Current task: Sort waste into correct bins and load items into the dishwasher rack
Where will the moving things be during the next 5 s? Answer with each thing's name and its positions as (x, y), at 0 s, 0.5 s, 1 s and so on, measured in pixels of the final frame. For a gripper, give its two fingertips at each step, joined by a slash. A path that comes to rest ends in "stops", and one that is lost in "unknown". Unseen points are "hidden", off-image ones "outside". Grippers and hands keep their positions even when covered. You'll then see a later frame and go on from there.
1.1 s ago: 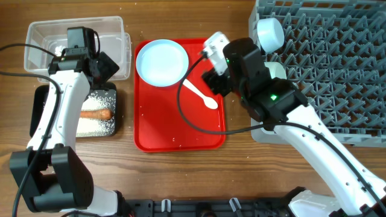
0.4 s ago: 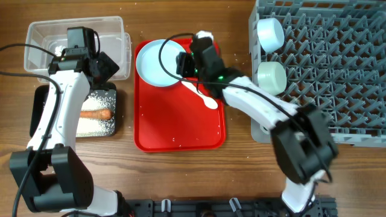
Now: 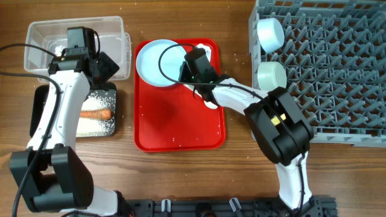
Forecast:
light blue plate: (162, 63) (166, 68) (210, 59) (300, 29) (322, 35) (310, 47) (310, 49) stops
white plastic spoon: (201, 95) (205, 99) (209, 104) (209, 104) (209, 104) (209, 104) (209, 104) (208, 104) (207, 105) (214, 101) (271, 98)
robot's right gripper: (183, 67)/(193, 70) (194, 74)/(195, 74) (207, 56)/(208, 56) (364, 38)/(365, 38) (342, 40)/(342, 40) (300, 40)/(334, 39) (211, 98)/(232, 90) (200, 109)/(215, 104) (211, 109)/(212, 109) (214, 97)/(216, 96) (314, 83)/(316, 84)

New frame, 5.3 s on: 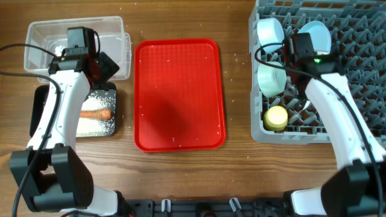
robot's left gripper: (86, 90)/(109, 70) (86, 90)/(109, 70) (86, 90)/(109, 70) (86, 90)/(109, 70) (86, 90)/(109, 70) (86, 90)/(109, 70) (86, 79)/(111, 57) (97, 111)/(120, 96) (102, 113)/(128, 108) (100, 118)/(126, 112) (100, 118)/(126, 112)
robot's right gripper: (316, 88)/(318, 89) (297, 94)/(317, 97) (294, 100)/(332, 107) (290, 102)/(325, 106) (281, 107)/(309, 112) stops

